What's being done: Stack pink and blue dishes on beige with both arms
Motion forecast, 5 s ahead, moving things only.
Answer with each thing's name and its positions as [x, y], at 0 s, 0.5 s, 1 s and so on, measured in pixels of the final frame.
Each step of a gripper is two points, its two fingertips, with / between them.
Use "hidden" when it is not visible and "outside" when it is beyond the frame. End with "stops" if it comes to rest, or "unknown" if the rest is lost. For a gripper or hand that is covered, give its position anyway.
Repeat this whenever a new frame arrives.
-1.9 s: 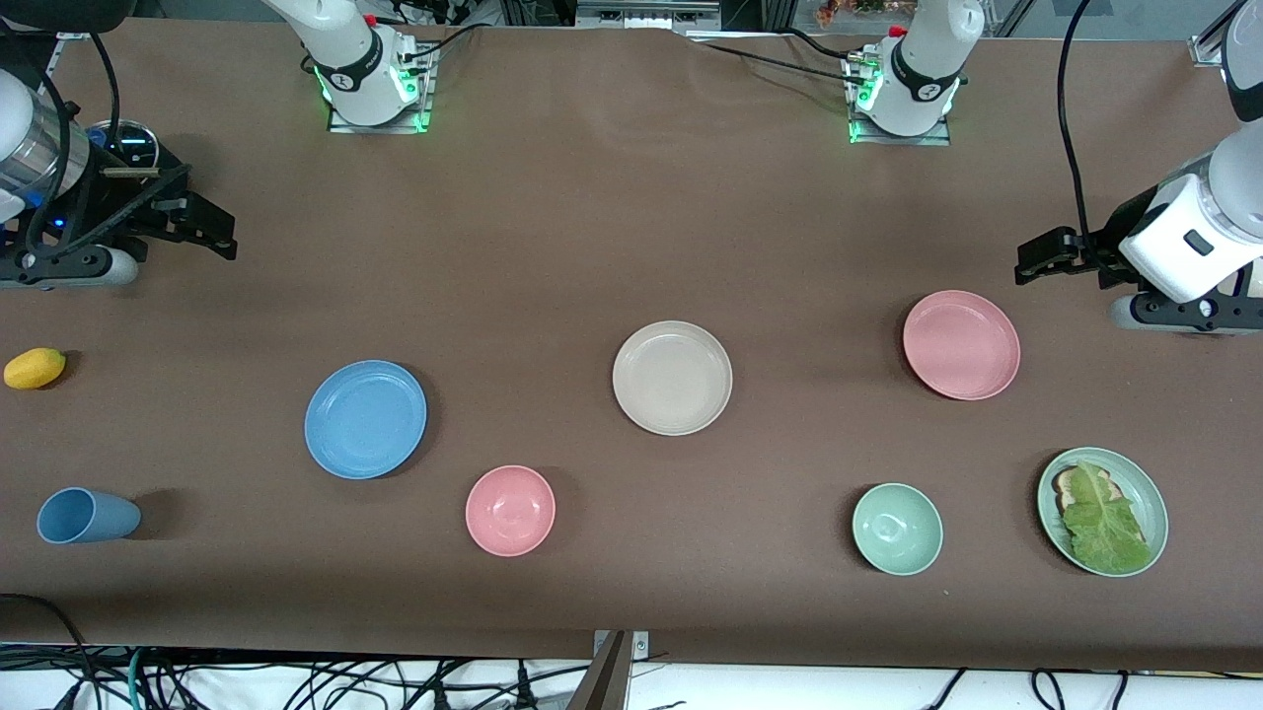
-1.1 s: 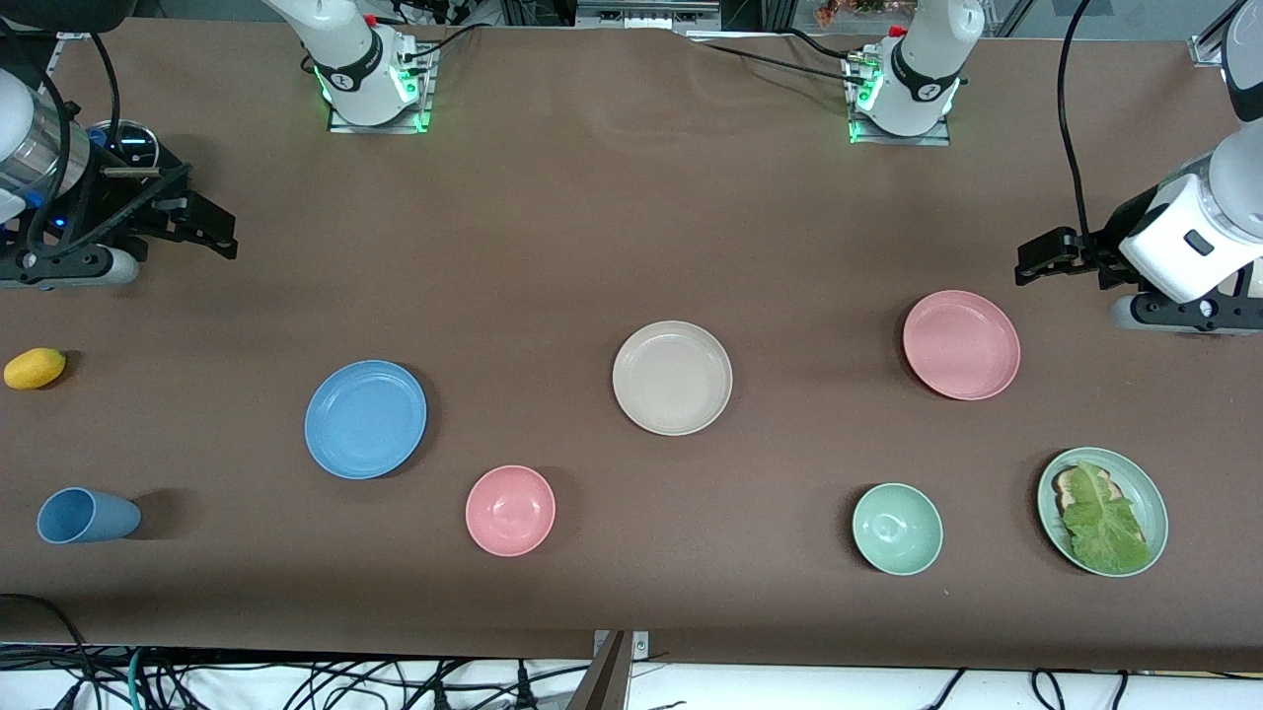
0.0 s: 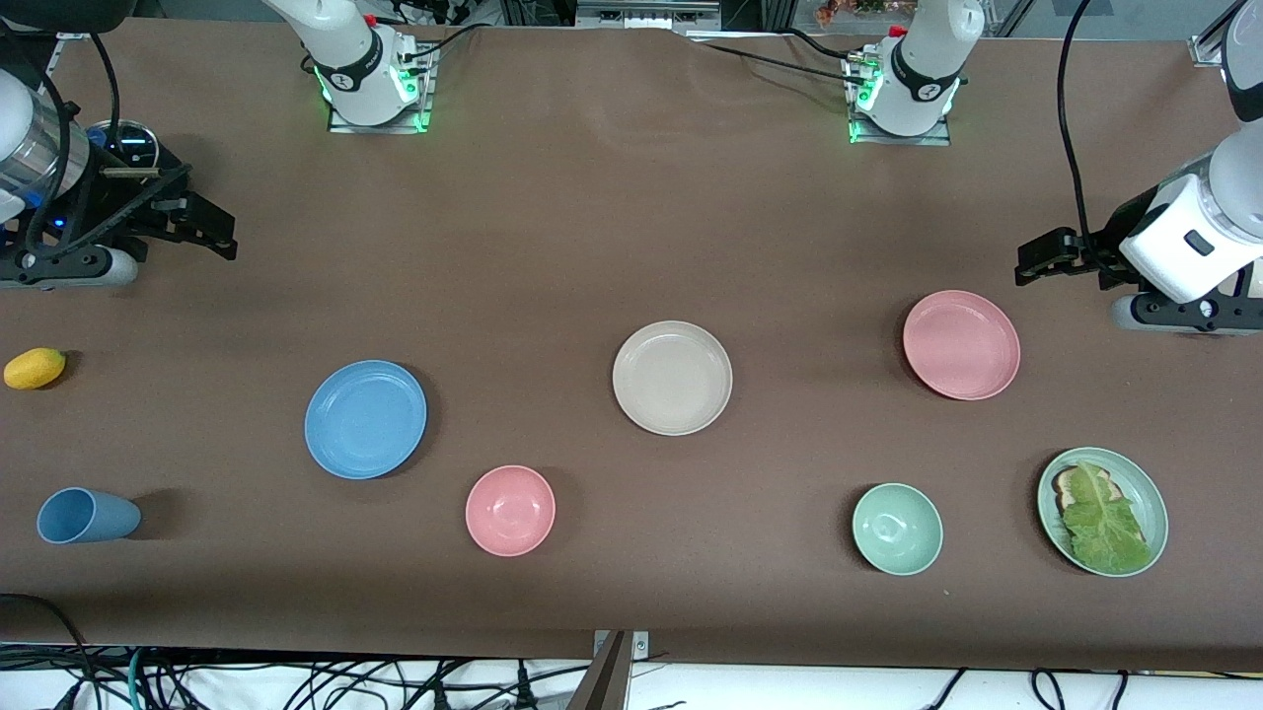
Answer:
robot's left gripper: [1020, 276]/[1098, 280] [1020, 276]/[1097, 280] [1020, 277]/[1097, 281] [1002, 293]/[1075, 297] [966, 326]/[1031, 328] [978, 339]/[1038, 338] [1004, 341]/[1059, 345] [1010, 343]/[1062, 348] [1005, 342]/[1049, 352] [988, 348]/[1027, 361] [993, 353]/[1011, 359]
robot's right gripper: [148, 254]/[230, 252] [147, 255]/[228, 253] [145, 255]/[226, 253] [145, 255]/[226, 253] [142, 255]/[222, 254] [141, 262]/[222, 262] [143, 266]/[223, 264] [144, 267]/[225, 266] [165, 300]/[241, 298] [197, 318]/[268, 316] [224, 367]/[290, 365]

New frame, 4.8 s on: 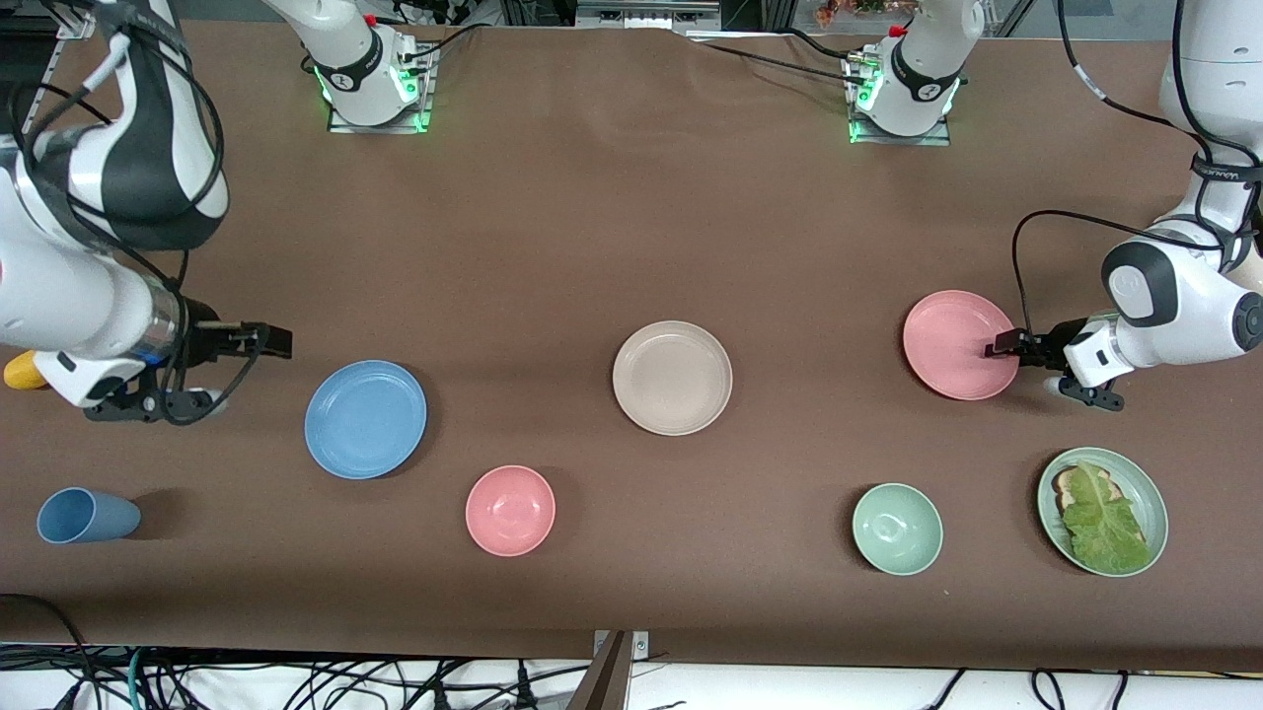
pink plate: [961, 345] [949, 347] [938, 349] [868, 359] [767, 373] [693, 390] [684, 386] [676, 382] stops
blue plate: [365, 418] [365, 418] [365, 418] [365, 418] [365, 418] [365, 418] [351, 406] [336, 394] [400, 383] [500, 382] [586, 381]
robot's left gripper: [989, 351]/[1016, 361] [1001, 355]/[1003, 356] [995, 356]/[997, 357] [922, 379]/[924, 379] [824, 379]/[826, 379] [752, 392]/[755, 392] [730, 387]/[732, 388] [733, 387]/[736, 387] [725, 385]/[735, 386] [721, 384]/[768, 390] [804, 363]/[865, 367]
robot's right gripper: [218, 355]/[286, 352] [233, 380]/[295, 380] [271, 400]/[326, 400] [258, 416]/[310, 414] [279, 421]/[318, 420] [303, 422]/[317, 422] [300, 424]/[304, 424] [255, 411]/[258, 411] [318, 391]/[321, 390] [433, 384]/[436, 384] [539, 373]/[542, 373]

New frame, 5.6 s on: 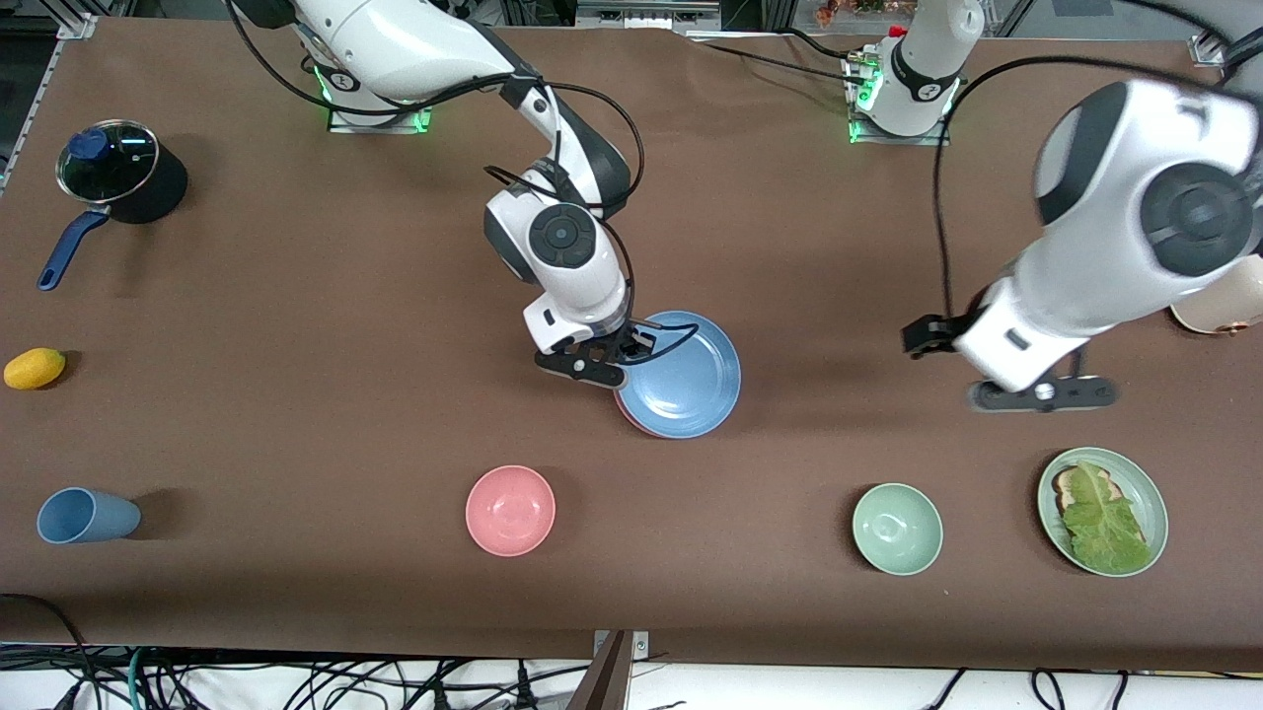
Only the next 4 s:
robot's left gripper: [916, 349]/[991, 347] [1011, 337]/[1086, 327] [1070, 309]/[1152, 311] [1074, 265]/[1162, 268] [1086, 213]/[1177, 216] [1078, 214]/[1163, 217] stops
robot's right gripper: [618, 356]/[621, 357] [618, 356]/[622, 357] [575, 371]/[609, 380] [421, 388]/[484, 399] [273, 348]/[346, 351] [159, 243]/[234, 244] [163, 211]/[238, 212] [160, 225]/[237, 225] [149, 223]/[227, 224]

